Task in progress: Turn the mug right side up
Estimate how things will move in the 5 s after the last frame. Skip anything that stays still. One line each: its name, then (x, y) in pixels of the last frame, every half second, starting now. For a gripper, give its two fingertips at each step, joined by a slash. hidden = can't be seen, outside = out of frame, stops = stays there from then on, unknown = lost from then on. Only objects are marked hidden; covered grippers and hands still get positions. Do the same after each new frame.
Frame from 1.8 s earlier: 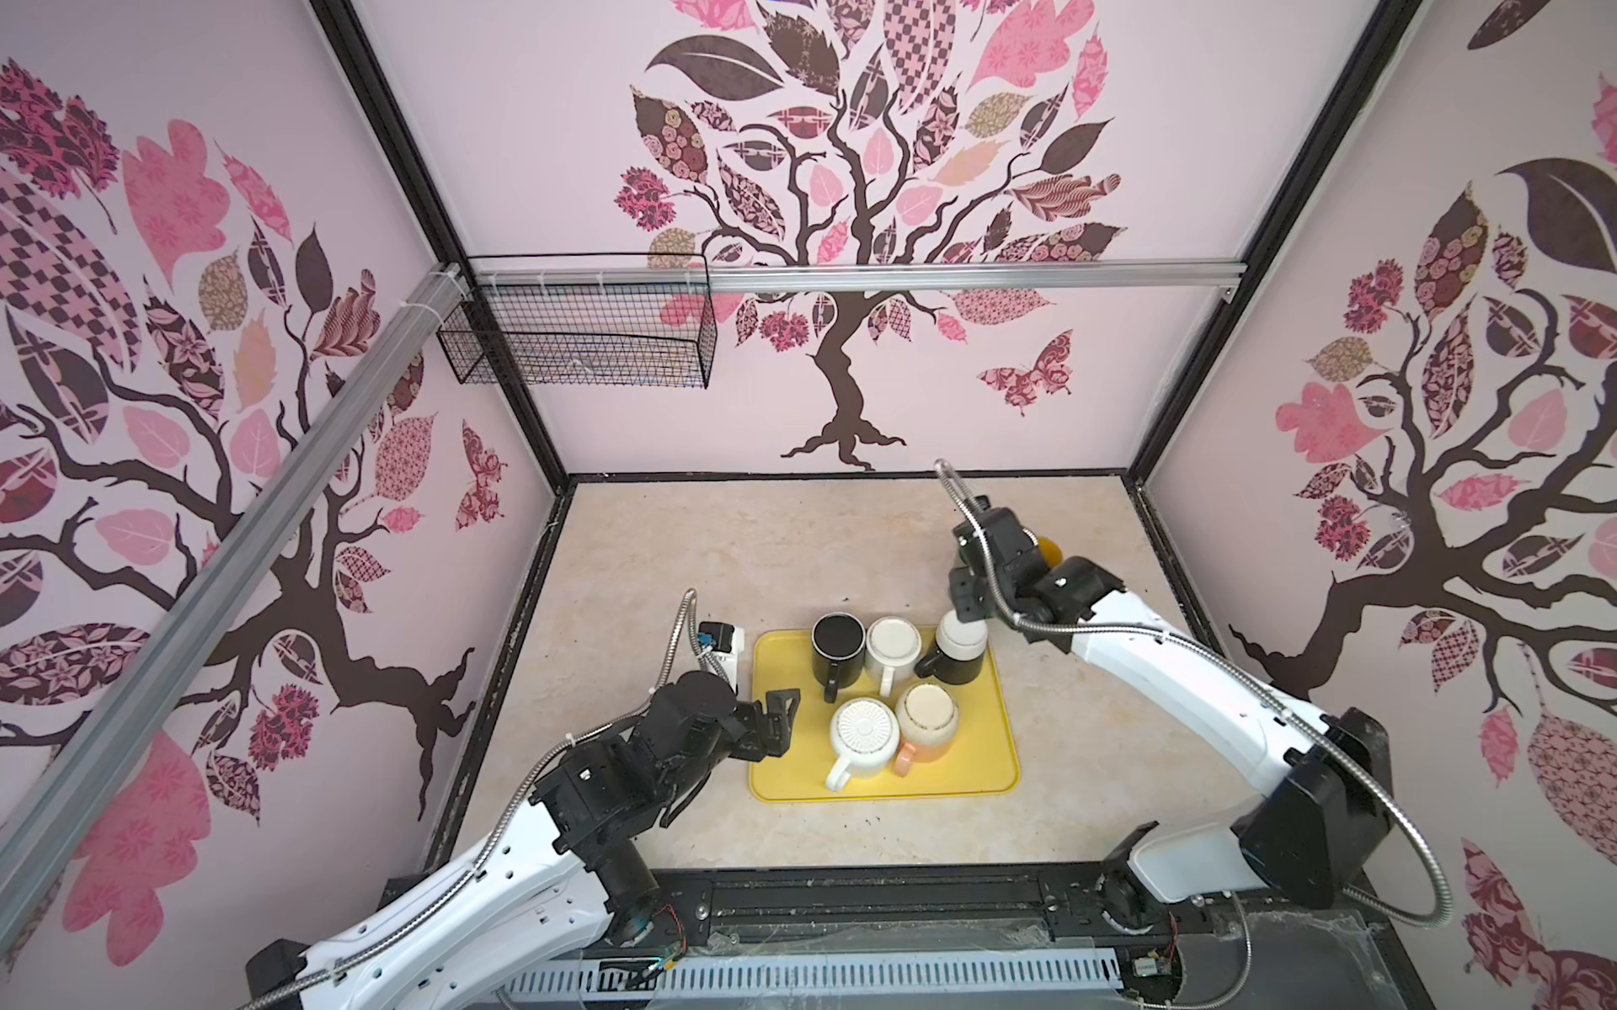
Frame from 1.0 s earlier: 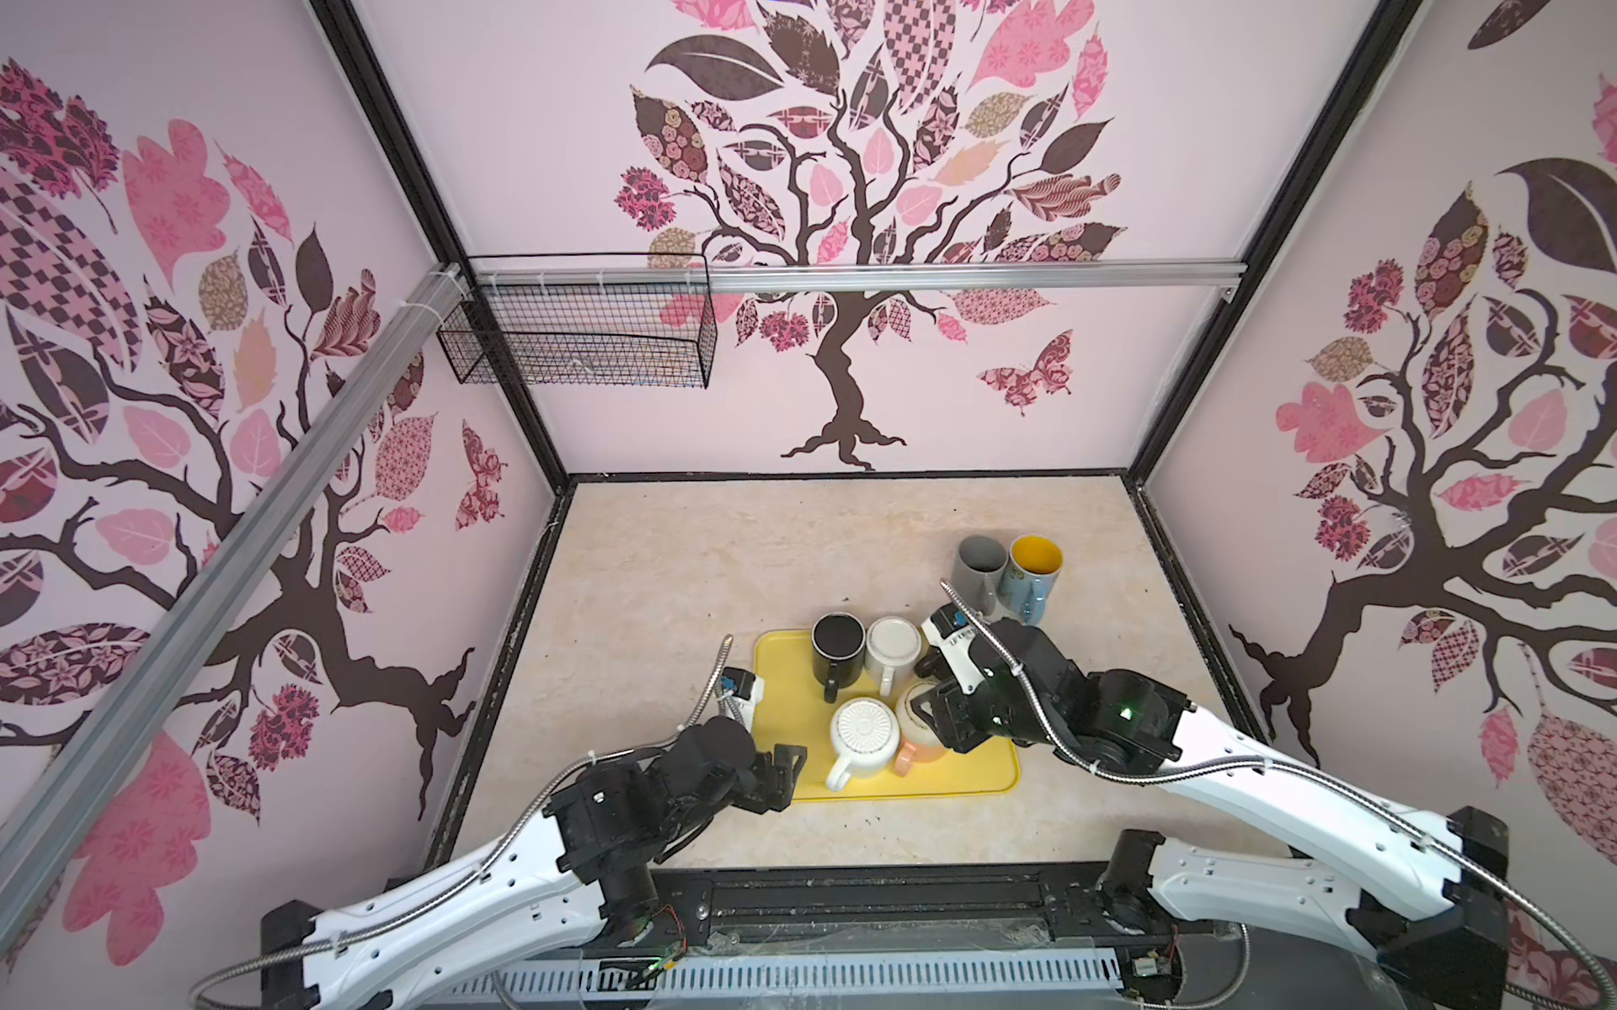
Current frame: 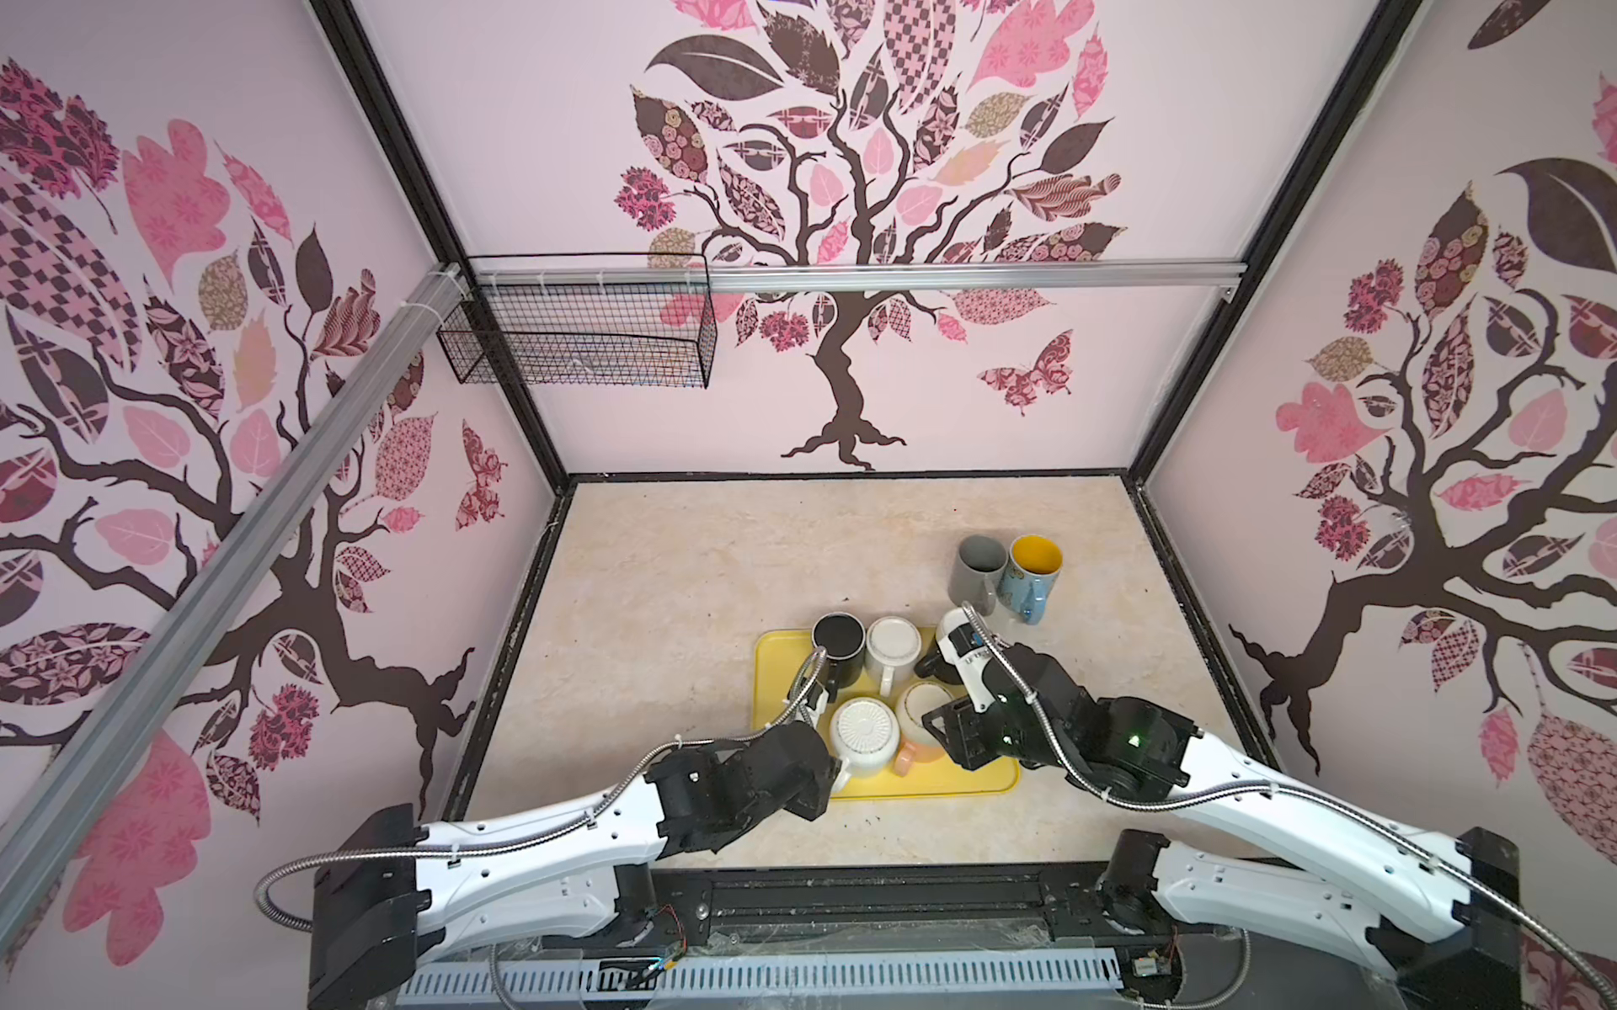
left gripper: (814, 760)/(839, 770) (821, 765)/(845, 776) (829, 770)/(852, 783) (832, 770)/(855, 785) (846, 767)/(870, 782) (858, 764)/(884, 780) (865, 763)/(888, 779) (864, 761)/(886, 776) (859, 759)/(881, 772) stops

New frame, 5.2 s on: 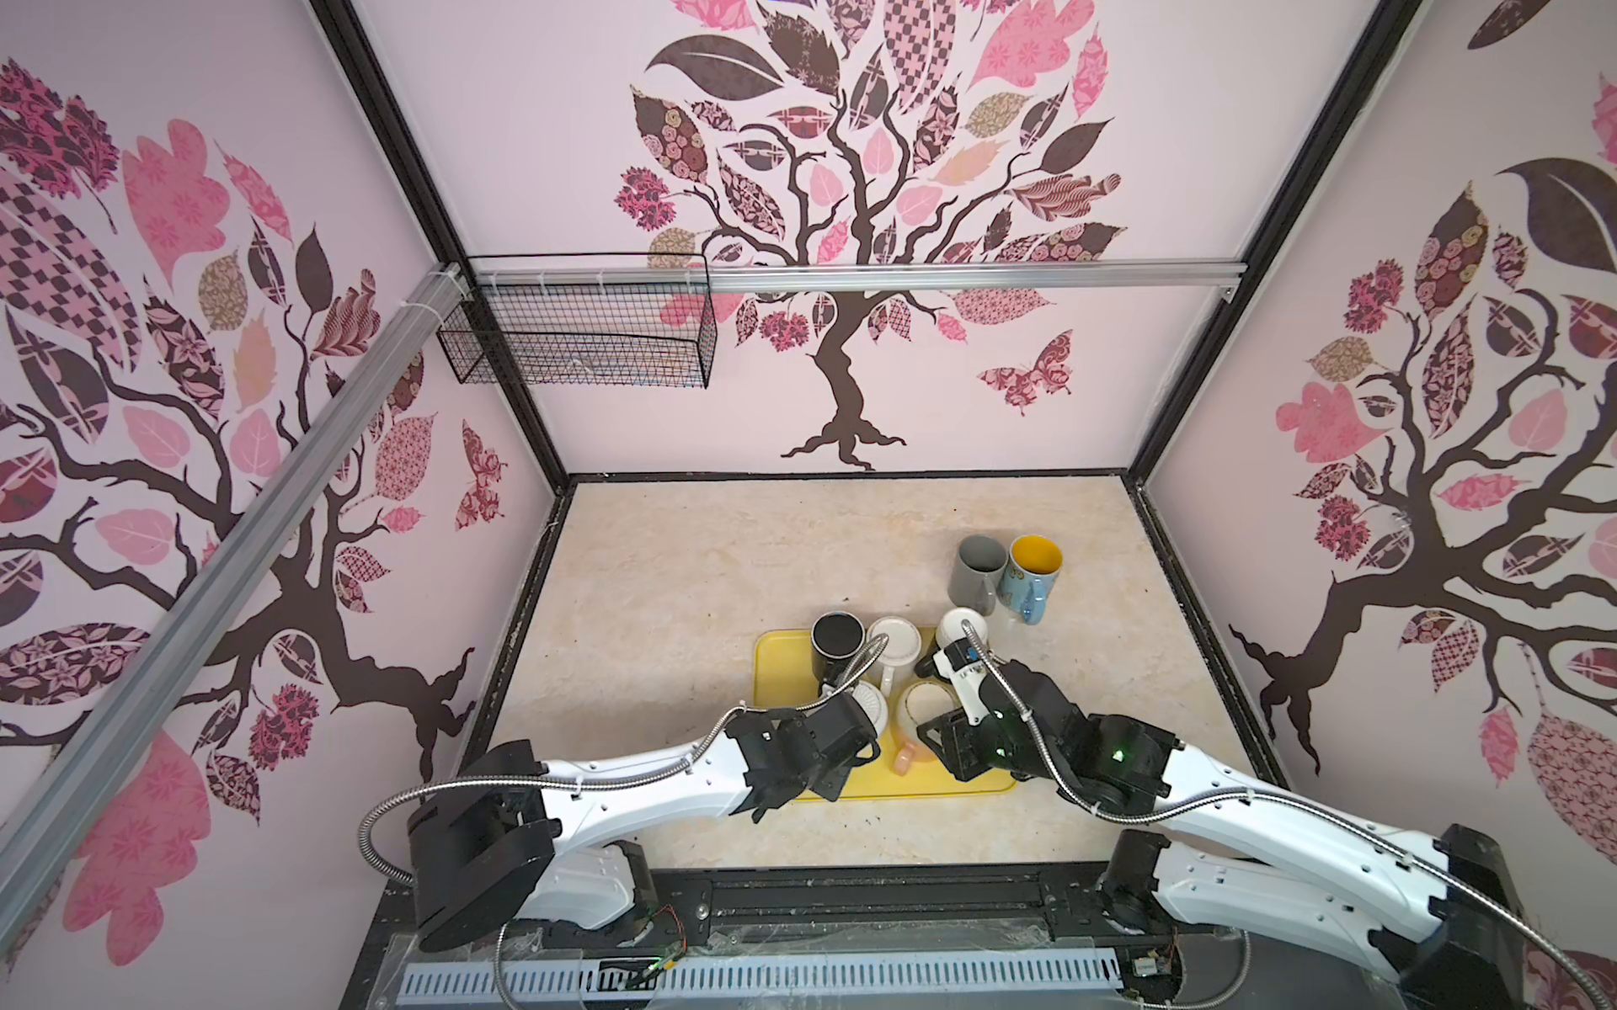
large white mug: (854, 717) (849, 715) (829, 694) (799, 627) (808, 601) (822, 587) (815, 582) (819, 575) (828, 570) (867, 536) (896, 515)
left gripper: (862, 745)/(877, 755) (867, 745)/(884, 760) (808, 740)/(819, 745) (779, 670)/(795, 673) (791, 645)/(807, 649) (807, 633)/(823, 639) (802, 632)/(819, 641) (812, 628)/(829, 638) (784, 655)/(812, 651) (776, 681)/(808, 673) (785, 693)/(815, 686)
right gripper: (917, 727)/(940, 715) (915, 727)/(937, 715) (910, 717)/(935, 704) (857, 709)/(882, 694) (838, 683)/(867, 669) (828, 654)/(859, 642) (826, 631)/(849, 618) (824, 624)/(843, 612) (830, 617)/(845, 606) (871, 582)/(883, 573) (899, 556)/(912, 549)

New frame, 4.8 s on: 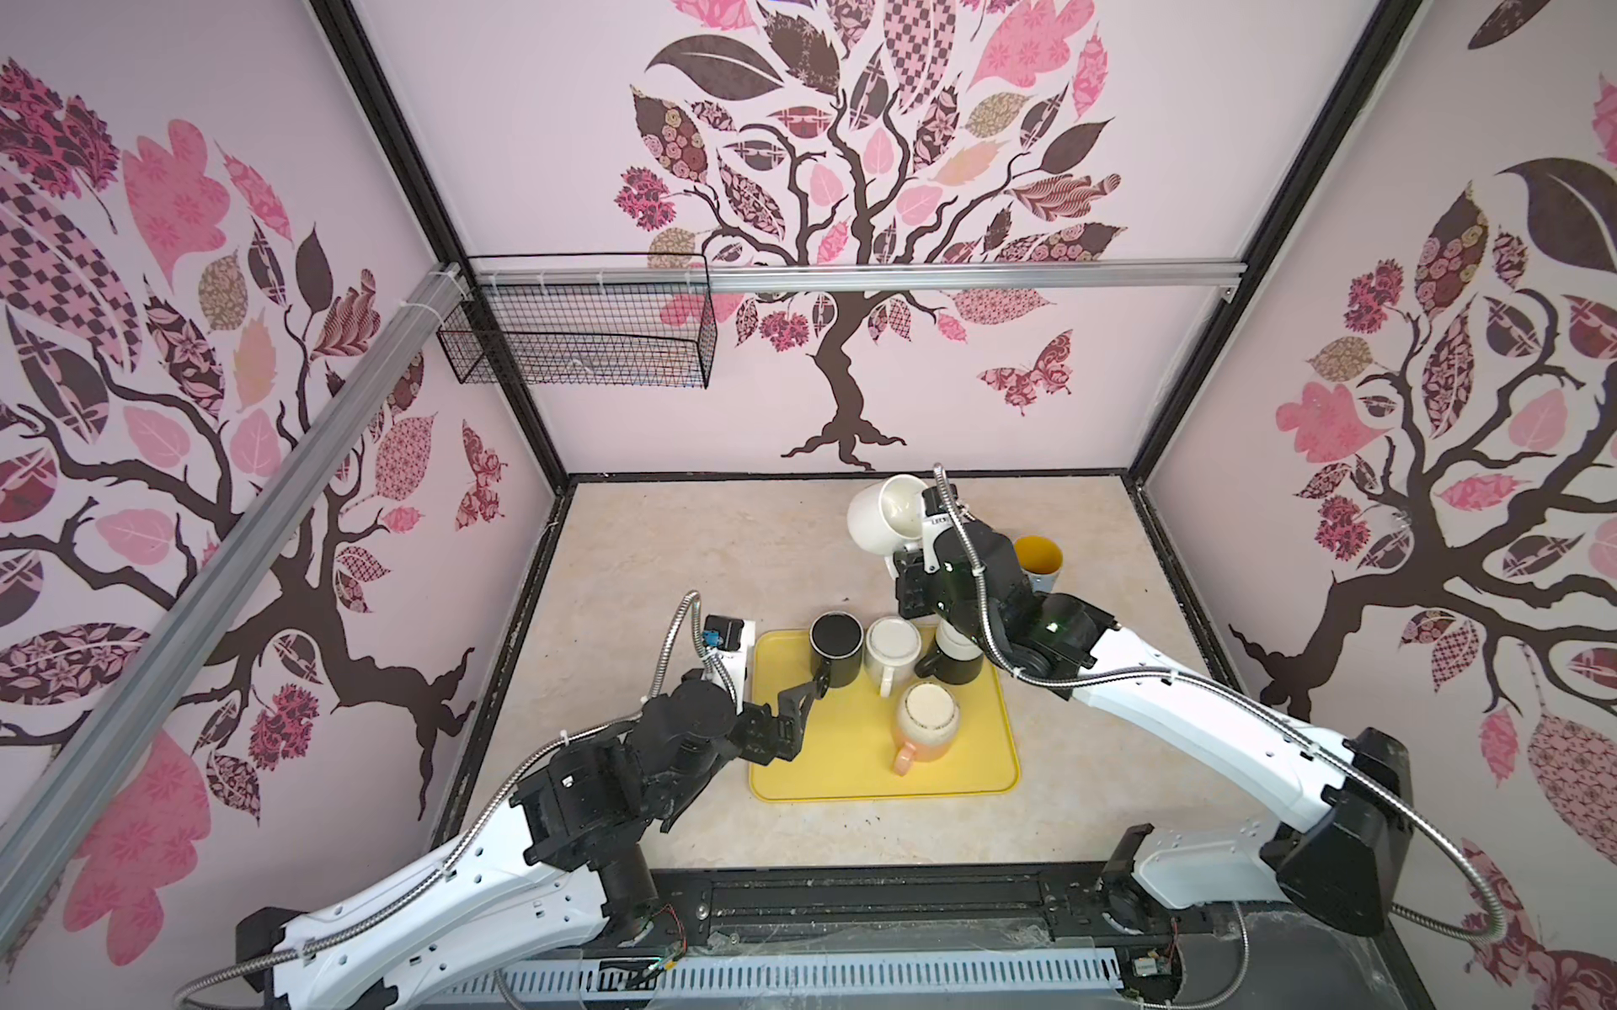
large white mug: (889, 518) (903, 512) (911, 525) (917, 543) (924, 557) stops
right gripper: (894, 561)/(907, 553) (905, 550)/(917, 544) (906, 556)/(918, 551) (907, 568)/(920, 563) (912, 577)/(925, 572) (910, 585)/(927, 580) (910, 586)/(932, 581) (919, 564)/(942, 558) (914, 590)/(937, 581) (896, 652)/(921, 642) (894, 659)/(920, 649)

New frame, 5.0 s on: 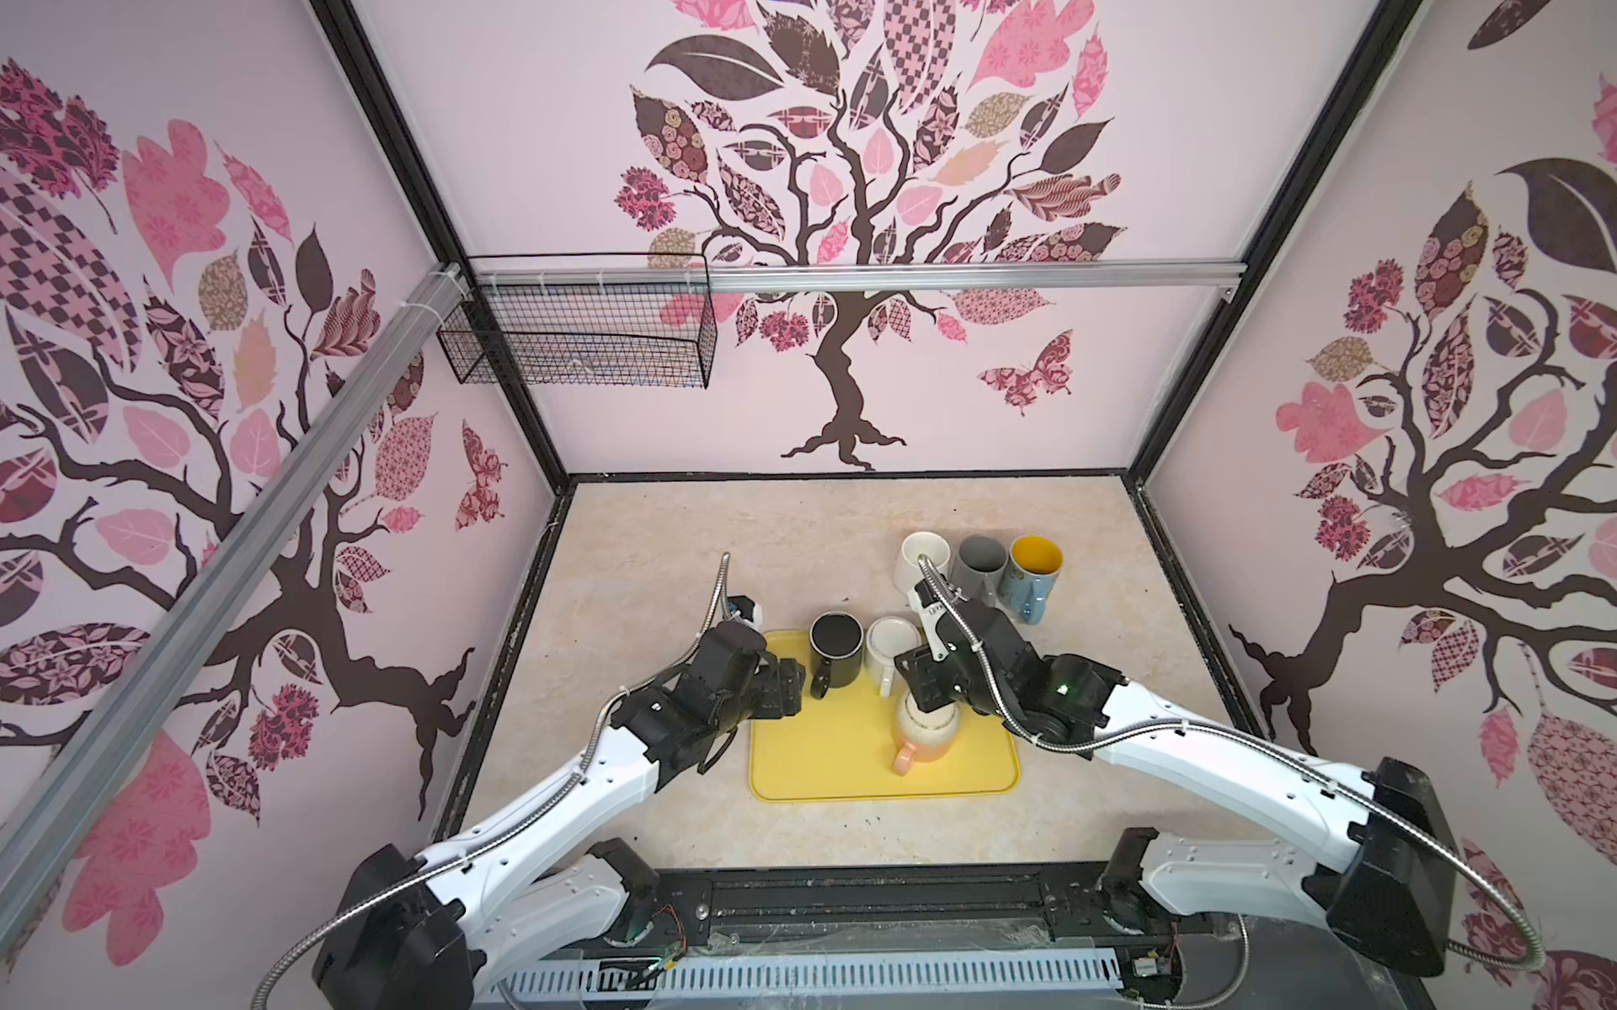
black mug: (839, 651) (839, 651) (839, 651) (839, 651) (837, 650) (834, 647) (827, 640) (806, 622) (786, 603) (801, 589) (833, 583)
left gripper: (781, 659)/(806, 667) (808, 662)/(834, 669) (814, 667)/(839, 674) (819, 672)/(844, 679) (822, 672)/(842, 678) (824, 672)/(839, 677) (820, 669)/(832, 674) (800, 658)/(813, 662) (781, 646)/(793, 649) (780, 631)/(795, 634) (811, 627)/(826, 632)
right gripper: (894, 659)/(920, 649) (897, 669)/(922, 659) (901, 673)/(926, 663) (905, 677)/(930, 667) (903, 678)/(928, 668) (900, 681)/(925, 671) (895, 684)/(921, 674) (885, 683)/(913, 671) (874, 682)/(905, 669) (831, 674)/(870, 662) (840, 663)/(878, 651)

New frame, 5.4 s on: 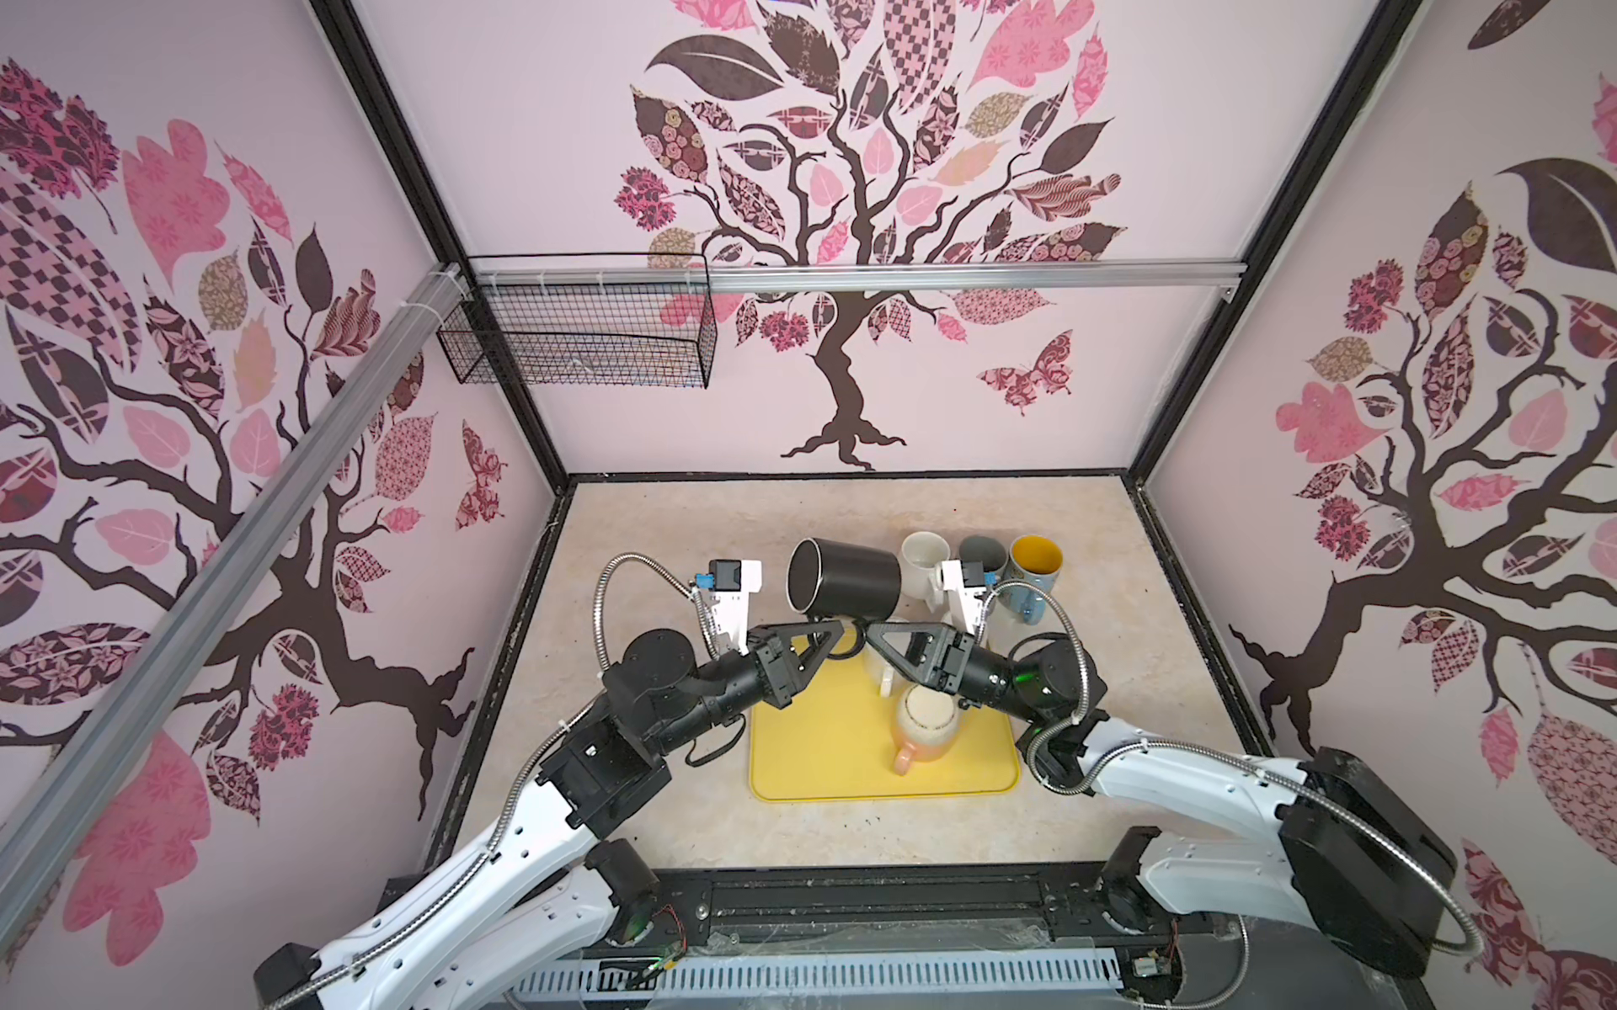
black mug: (844, 583) (858, 579) (857, 575) (851, 571) (854, 561) (868, 525) (873, 509) (872, 522) (873, 550) (874, 561) (873, 566)
left gripper: (824, 624)/(839, 629) (836, 620)/(851, 627) (837, 615)/(850, 624) (829, 616)/(848, 626) (790, 643)/(836, 649) (756, 650)/(785, 645) (760, 655)/(791, 650) stops
right gripper: (864, 631)/(894, 624) (862, 623)/(886, 616) (858, 619)/(879, 611) (854, 616)/(870, 608) (857, 600)/(870, 592) (873, 564)/(886, 554) (873, 551)/(886, 544) (867, 559)/(879, 554) (865, 581)/(878, 576) (866, 589)/(879, 584) (865, 594)/(884, 589)

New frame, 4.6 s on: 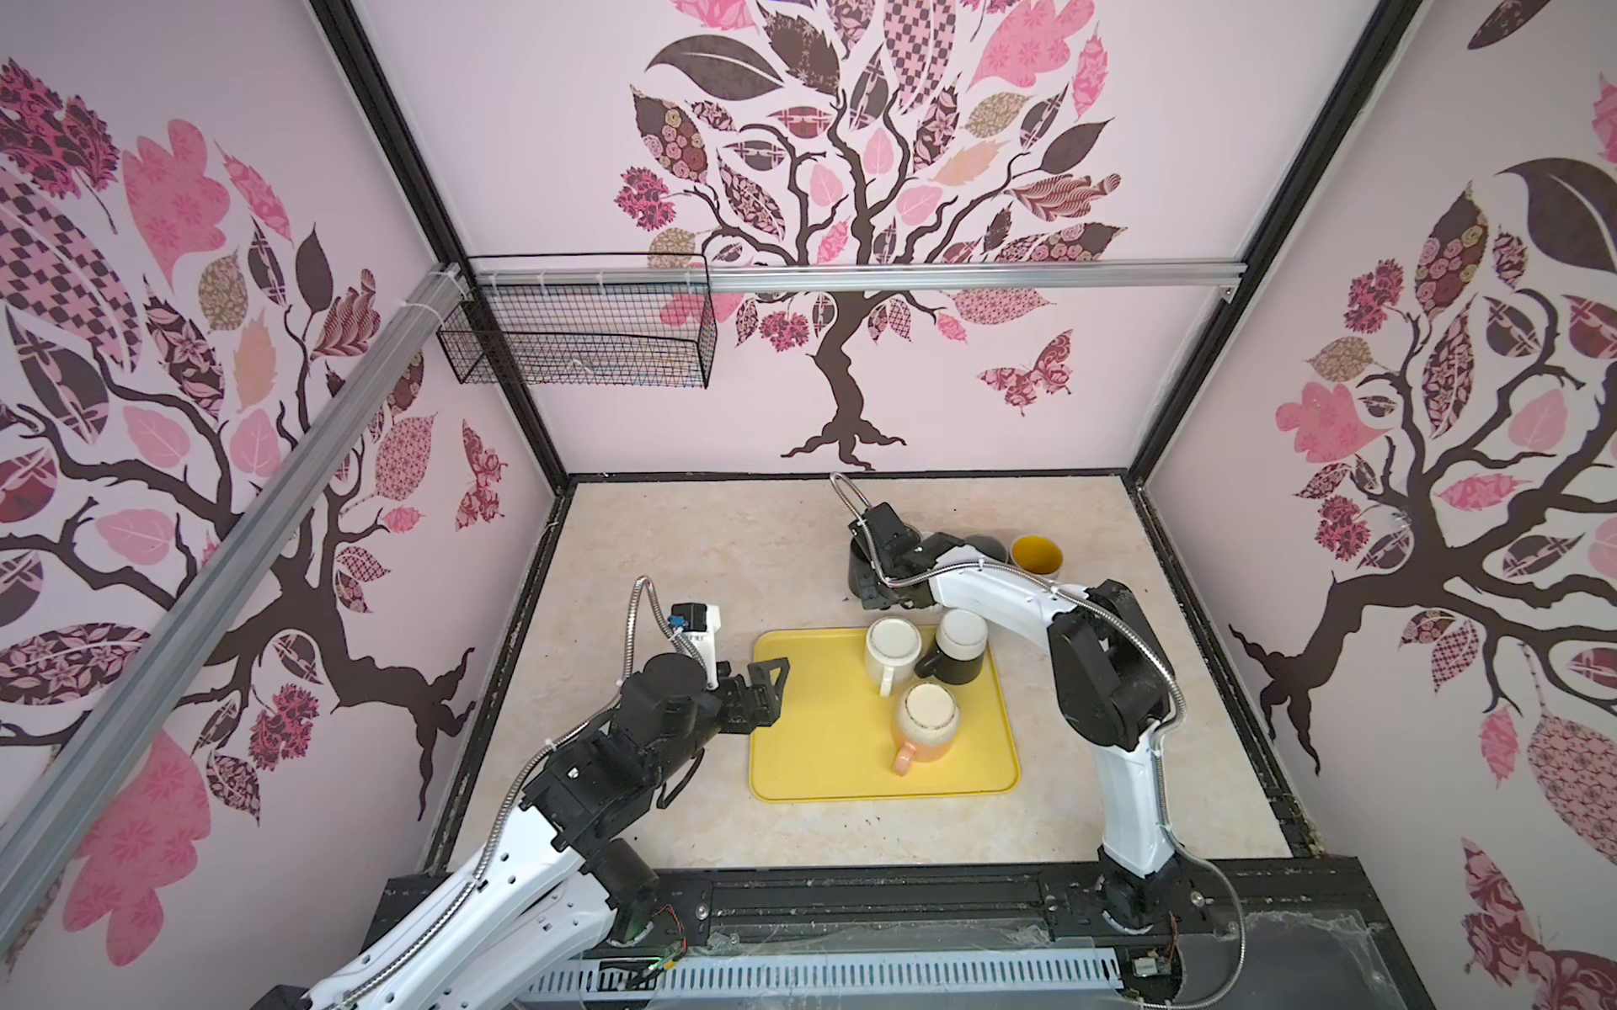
left gripper: (758, 662)/(788, 659) (758, 664)/(788, 661) (758, 666)/(786, 664) (766, 676)/(792, 676) (794, 675)/(819, 679) (841, 664)/(866, 669) (871, 662)/(897, 667) (878, 670)/(903, 677) stops
right gripper: (867, 591)/(879, 586) (865, 595)/(886, 590) (866, 596)/(891, 591) (894, 617)/(918, 609) (921, 640)/(944, 630) (935, 651)/(958, 640) stops

